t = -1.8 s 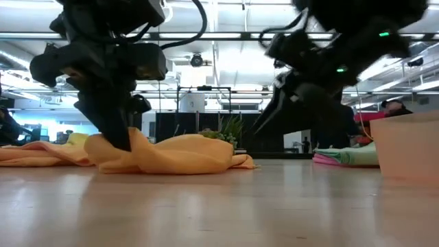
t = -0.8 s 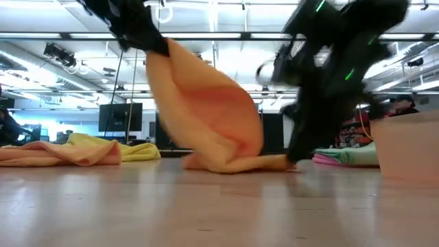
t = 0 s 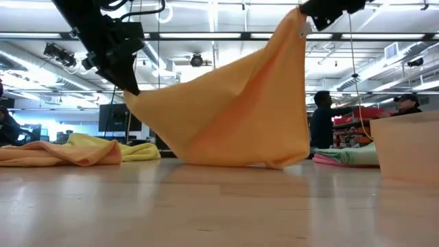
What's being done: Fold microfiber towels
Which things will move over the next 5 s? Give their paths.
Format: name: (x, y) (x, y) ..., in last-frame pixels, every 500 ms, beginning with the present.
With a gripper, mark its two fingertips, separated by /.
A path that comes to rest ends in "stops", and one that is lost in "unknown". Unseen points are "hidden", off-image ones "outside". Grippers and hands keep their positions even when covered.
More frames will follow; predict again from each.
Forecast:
orange microfiber towel: (240, 115) (243, 129) (240, 133) (240, 135) (240, 137) (238, 138) (238, 139) (221, 114) (186, 109) (162, 156) (173, 160)
robot's left gripper: (132, 94)/(136, 94) (175, 66)/(178, 59) (225, 118)/(226, 129) (208, 132)/(206, 147) (208, 127)/(208, 128) (171, 107)/(169, 110) (170, 164)/(165, 175) (189, 114)/(189, 114) (148, 13)/(148, 12) (133, 127)/(133, 118) (167, 109)/(165, 103)
robot's right gripper: (299, 15)/(299, 15) (283, 49)/(283, 49) (276, 54)/(276, 54) (279, 58)/(279, 58) (284, 63)/(284, 63) (288, 70)/(288, 70) (288, 70)/(288, 70) (290, 72)/(290, 72) (300, 58)/(300, 58) (280, 128)/(280, 128) (287, 127)/(287, 127)

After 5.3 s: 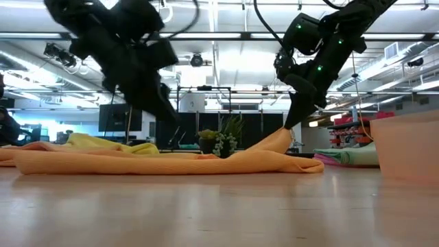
orange microfiber towel: (175, 161) (175, 161) (178, 154) (175, 130) (168, 65) (182, 169) (178, 176) (178, 176) (178, 176) (178, 176) (168, 162)
robot's left gripper: (179, 127)/(175, 127) (183, 158)/(179, 166) (186, 128)/(186, 129) (154, 57)/(154, 56) outside (135, 132)/(136, 131) (145, 129)/(148, 121) (169, 139)/(160, 139) (162, 156)/(154, 154) (160, 167)/(152, 165) (156, 151)/(155, 151)
robot's right gripper: (287, 128)/(287, 128) (288, 128)/(288, 128) (295, 132)/(295, 132) (302, 129)/(302, 129) outside (275, 144)/(275, 144) (272, 153)/(272, 153) stops

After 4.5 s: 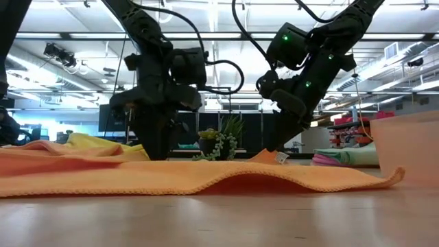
orange microfiber towel: (178, 176) (168, 162) (158, 148) (147, 134) (146, 144) (145, 155) (149, 164) (161, 172) stops
robot's left gripper: (160, 167)/(152, 165) (156, 151)/(155, 151) (131, 75)/(130, 74) (155, 22)/(154, 22) (151, 69)/(151, 69) (141, 88)/(140, 88) (124, 94)/(123, 94) (143, 78)/(139, 72) (246, 101)/(244, 102) (270, 139)/(270, 138) (268, 161)/(270, 157)
robot's right gripper: (270, 150)/(270, 150) (270, 150)/(270, 150) (280, 127)/(280, 127) (273, 115)/(273, 115) (261, 78)/(266, 86) (237, 46)/(236, 67) (289, 126)/(286, 126) (325, 113)/(328, 117) (335, 110)/(340, 118) (355, 101)/(357, 109) (357, 102)/(357, 109)

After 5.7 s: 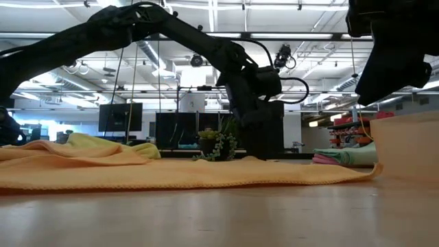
orange microfiber towel: (161, 172) (171, 169) (166, 168) (162, 169) (158, 169) (182, 145) (200, 100) (197, 69) hidden (221, 147) (222, 144)
robot's left gripper: (257, 169)/(257, 169) (244, 138)/(244, 138) (232, 117)/(232, 117) (223, 142)/(223, 142) (224, 139)/(224, 139) (227, 89)/(227, 89) outside outside outside (156, 88)/(156, 88) (114, 96)/(114, 96)
robot's right gripper: (359, 95)/(362, 105) (332, 98)/(340, 107) (327, 152)/(336, 154) (327, 170)/(337, 172) (336, 172)/(339, 173) (294, 81)/(294, 82) outside outside (282, 2)/(282, 2) (296, 103)/(296, 103) (335, 108)/(335, 108)

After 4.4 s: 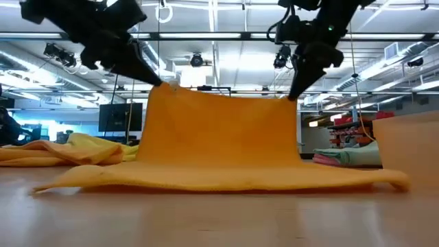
orange microfiber towel: (221, 148) (221, 145) (223, 150) (223, 152) (226, 164) (232, 168) (239, 169) (246, 170) stops
robot's left gripper: (159, 83)/(159, 83) (121, 97)/(120, 97) (117, 115)/(117, 115) (98, 111)/(97, 110) (95, 113)/(80, 106) (131, 119)/(124, 115) (96, 108)/(81, 102) (97, 147)/(38, 154) (92, 159)/(47, 168) (82, 161)/(66, 165) (116, 101)/(115, 101)
robot's right gripper: (291, 99)/(291, 99) (324, 103)/(324, 103) (356, 111)/(356, 111) (371, 132)/(371, 132) (388, 144)/(388, 144) (405, 131)/(404, 131) (410, 121)/(408, 122) (392, 122)/(390, 123) (392, 123)/(391, 123) (392, 123)/(391, 124) (390, 116)/(388, 117)

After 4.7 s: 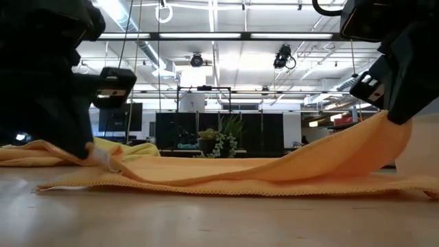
orange microfiber towel: (247, 170) (245, 172) (242, 174) (240, 176) (232, 176) (223, 175) (224, 174) (226, 174) (226, 174) (223, 174) (221, 175)
pale pink bin: (420, 148) (420, 148) (420, 148) (420, 148) (400, 147) (381, 147) (386, 146) (395, 145) (398, 146) (405, 146) (411, 147)
robot's left gripper: (89, 154)/(86, 155) (106, 84)/(105, 84) (103, 122)/(90, 122) (110, 111)/(99, 111) (135, 162)/(134, 162) (138, 150)/(137, 150) (138, 148)/(137, 149) (135, 148)/(134, 149) (129, 147)/(128, 147) stops
robot's right gripper: (393, 124)/(391, 125) (399, 97)/(397, 98) (428, 95)/(415, 104) (402, 94)/(382, 112) (365, 183)/(364, 183) (342, 82)/(342, 82) outside outside outside outside (400, 127)/(400, 127)

